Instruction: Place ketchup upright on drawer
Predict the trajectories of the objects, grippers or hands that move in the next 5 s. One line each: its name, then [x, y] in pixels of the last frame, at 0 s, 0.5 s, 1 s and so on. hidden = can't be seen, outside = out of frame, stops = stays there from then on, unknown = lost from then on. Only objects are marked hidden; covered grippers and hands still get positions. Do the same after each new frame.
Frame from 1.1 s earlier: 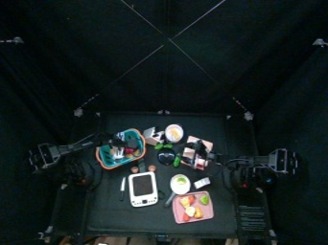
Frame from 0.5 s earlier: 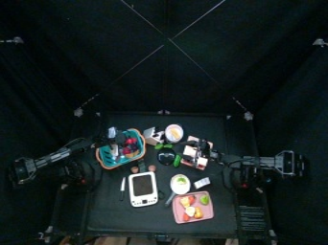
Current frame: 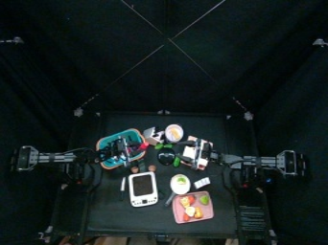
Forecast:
red ketchup bottle: [143, 146] [162, 155] [171, 159] [170, 158] [172, 159] [173, 159] [173, 158] [173, 158] [173, 158] [176, 158] [182, 156]
robot's left gripper: [140, 149] [156, 158] [167, 162] [164, 159] [167, 160] [168, 160] [168, 160] [168, 160] [167, 160] [166, 159] [156, 153]
robot's right gripper: [182, 152] [183, 154] [182, 156] [187, 157] [182, 158] [179, 158] [179, 158] [180, 158] [180, 158] [180, 157] [188, 155]

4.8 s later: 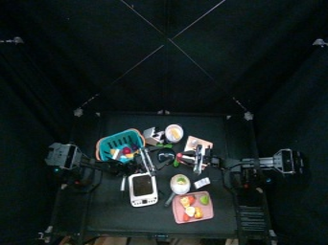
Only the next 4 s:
red ketchup bottle: [179, 158] [186, 154] [194, 151] [199, 148] [190, 149] stops
robot's left gripper: [161, 156] [155, 152] [152, 150] [148, 149] stops
robot's right gripper: [184, 157] [192, 151] [197, 148] [202, 148] [194, 149] [191, 150] [194, 151] stops

